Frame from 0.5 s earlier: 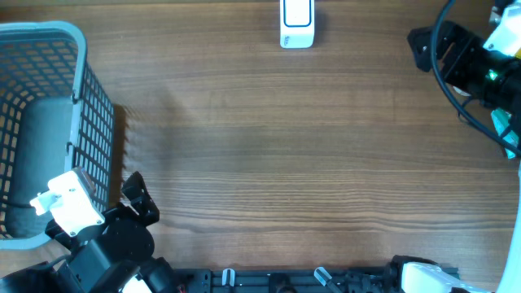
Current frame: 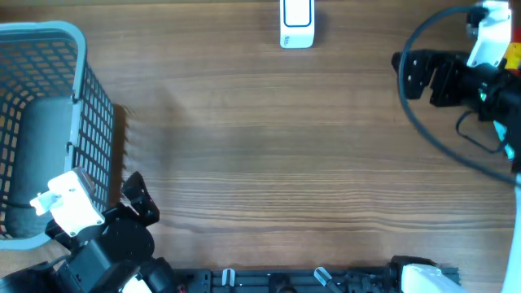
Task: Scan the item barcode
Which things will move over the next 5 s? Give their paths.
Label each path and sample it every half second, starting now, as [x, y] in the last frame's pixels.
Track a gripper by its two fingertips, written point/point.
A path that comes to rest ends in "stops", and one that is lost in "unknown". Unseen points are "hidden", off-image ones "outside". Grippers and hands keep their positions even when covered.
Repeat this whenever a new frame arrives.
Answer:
robot's left gripper: [86, 199]/[137, 176] [86, 199]/[138, 176] [86, 199]/[137, 176] [86, 199]/[137, 176] [86, 199]/[137, 176] [86, 199]/[137, 176] [96, 186]/[144, 162] [129, 95]/[182, 93] [136, 137]/[181, 143] [148, 152]/[187, 151] [150, 156]/[189, 156]
robot's right gripper: [394, 60]/[441, 57] [386, 150]/[443, 125] [375, 158]/[429, 136] [383, 145]/[423, 142] [379, 148]/[418, 150] stops

